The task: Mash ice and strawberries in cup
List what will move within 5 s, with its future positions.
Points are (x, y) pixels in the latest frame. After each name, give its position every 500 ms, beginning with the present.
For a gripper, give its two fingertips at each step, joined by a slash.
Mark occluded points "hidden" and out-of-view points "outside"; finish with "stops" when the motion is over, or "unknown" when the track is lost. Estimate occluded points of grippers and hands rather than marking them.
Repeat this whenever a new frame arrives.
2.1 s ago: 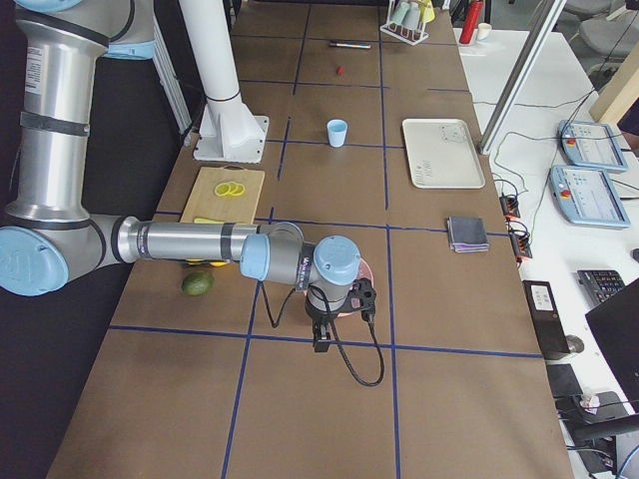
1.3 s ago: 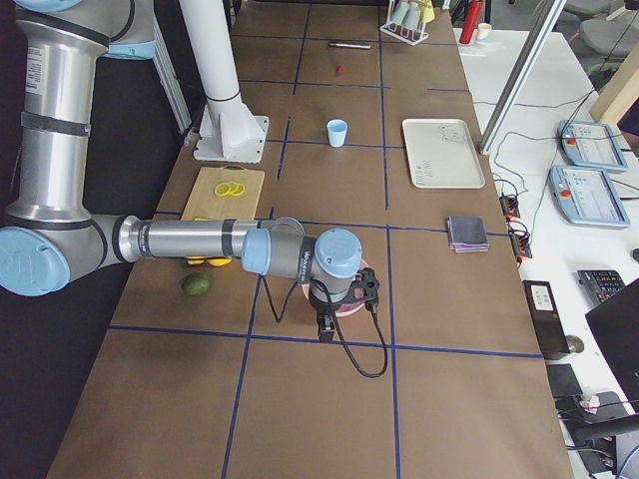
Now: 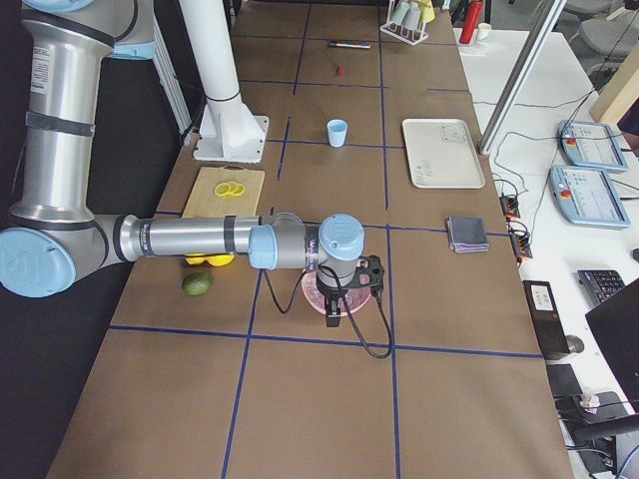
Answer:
clear ice cube: hidden hidden hidden (329, 297) (329, 297) (329, 297) (329, 297) (329, 295) (329, 290) (332, 236) (335, 177)
robot's right gripper: (329, 285)/(330, 319) (333, 269)/(331, 299) (328, 267)/(326, 295) (326, 269)/(323, 295) (324, 270)/(322, 296) (327, 269)/(326, 295) (329, 270)/(328, 295) (328, 273)/(327, 293) (328, 278)/(328, 287) (331, 245)/(331, 253) (340, 178)/(340, 185)

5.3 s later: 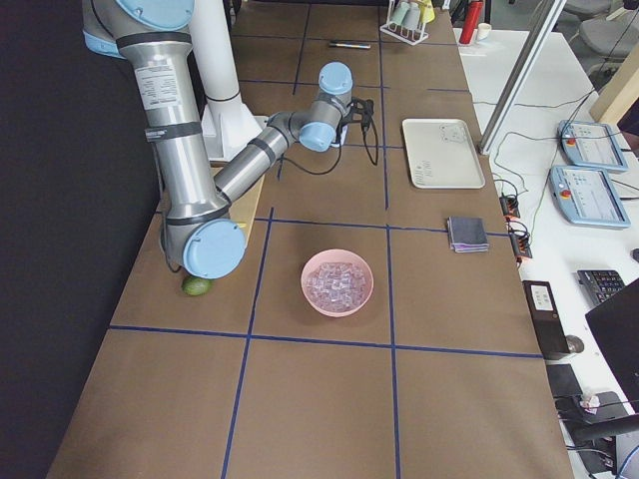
clear ice cube: (337, 144) (335, 131) (332, 119) hidden hidden hidden hidden hidden hidden hidden hidden
robot's right gripper: (339, 135)/(338, 142) (334, 107)/(332, 113) (336, 113)/(334, 119) (335, 113)/(331, 125) (340, 115)/(334, 134) (342, 148)/(341, 169) (340, 202)/(339, 226) (334, 243)/(330, 268) (329, 260)/(324, 284) (334, 267)/(330, 291) (337, 270)/(334, 293)

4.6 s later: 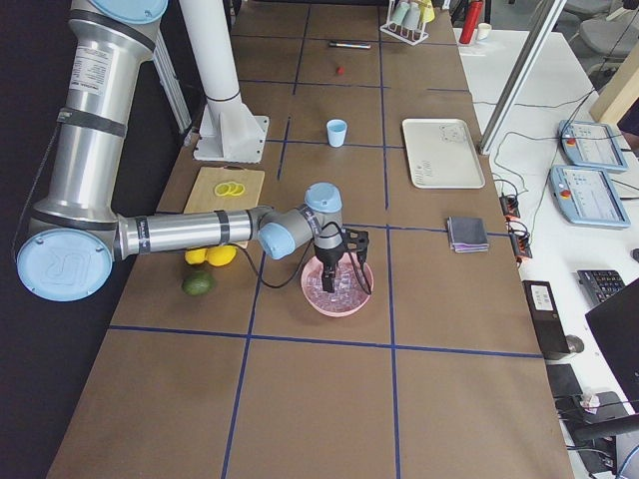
clear ice cube: (333, 292) (333, 292) (333, 289) (334, 280) (334, 265) (335, 210) (335, 156) (335, 119) hidden hidden hidden
robot's right gripper: (335, 267)/(331, 291) (337, 270)/(334, 292) (338, 272)/(336, 291) (338, 279)/(336, 286) (339, 261)/(338, 268) (340, 203)/(339, 211) (338, 132)/(335, 139) (339, 113)/(336, 118) (337, 115)/(334, 121) (337, 114)/(331, 125) (348, 117)/(338, 136)

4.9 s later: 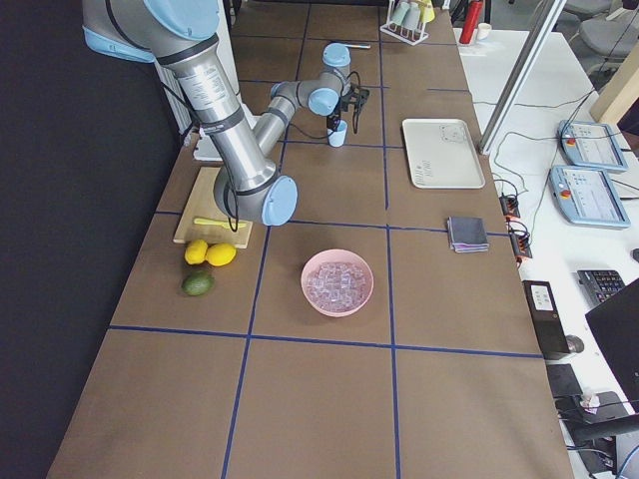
clear ice cube: (356, 288) (356, 288) (356, 288) (356, 288) (356, 288) (356, 288) (356, 288) (355, 286) (354, 283) (353, 269) (352, 234)
robot's right gripper: (344, 112)/(335, 130) (348, 150)/(342, 171) (344, 207)/(346, 232) (342, 248)/(354, 273) (339, 261)/(354, 285) (339, 268)/(353, 292) (338, 267)/(352, 291) (336, 269)/(350, 291) (338, 274)/(348, 289) (342, 271)/(347, 278) (344, 235)/(348, 242)

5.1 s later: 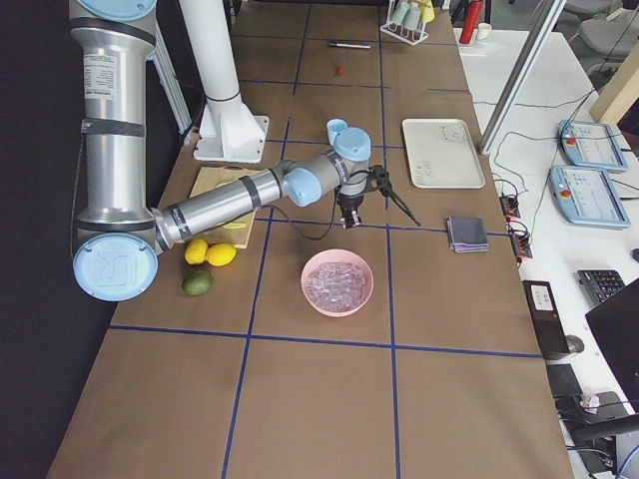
clear ice cube: (351, 224) (344, 186) (337, 149) (332, 120) hidden hidden hidden hidden hidden hidden hidden
robot's left gripper: outside outside outside outside outside outside outside/(341, 1) (345, 11)/(342, 18) (346, 39)/(345, 46) (341, 56)/(341, 65) (340, 62)/(340, 72)
robot's right gripper: (345, 221)/(349, 228) (348, 168)/(348, 175) (336, 126)/(335, 133) (335, 116)/(333, 121) (337, 117)/(335, 122) (338, 118)/(336, 126) (341, 109)/(334, 128) (350, 129)/(345, 150) (351, 158)/(349, 182) (349, 168)/(348, 193) (349, 168)/(348, 192)

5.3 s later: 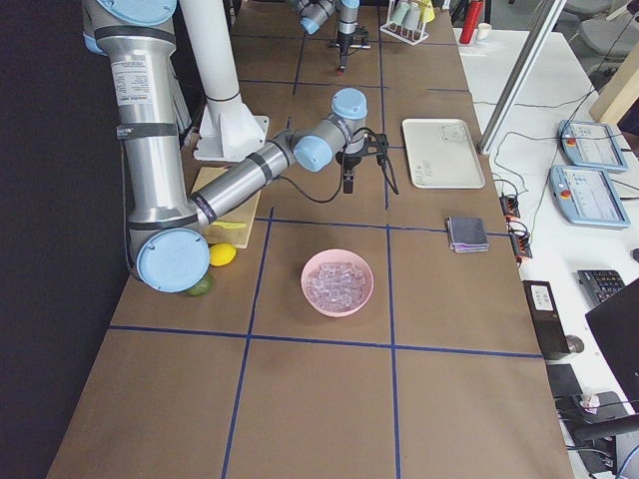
robot's left gripper: (340, 63)/(340, 73) (339, 65)/(338, 74) (339, 67)/(338, 75) (344, 73)/(344, 76) (355, 82)/(357, 83) (345, 105)/(346, 107) (341, 116)/(342, 118) (339, 115)/(342, 118) (350, 90)/(354, 94) (360, 58)/(357, 65) (361, 38)/(357, 46)
robot's right gripper: (349, 167)/(348, 192) (349, 167)/(348, 191) (349, 167)/(348, 191) (349, 167)/(348, 192) (348, 169)/(347, 193) (348, 170)/(347, 194) (348, 169)/(347, 194) (347, 168)/(347, 192) (351, 176)/(350, 201) (350, 202)/(353, 228) (349, 209)/(353, 235)

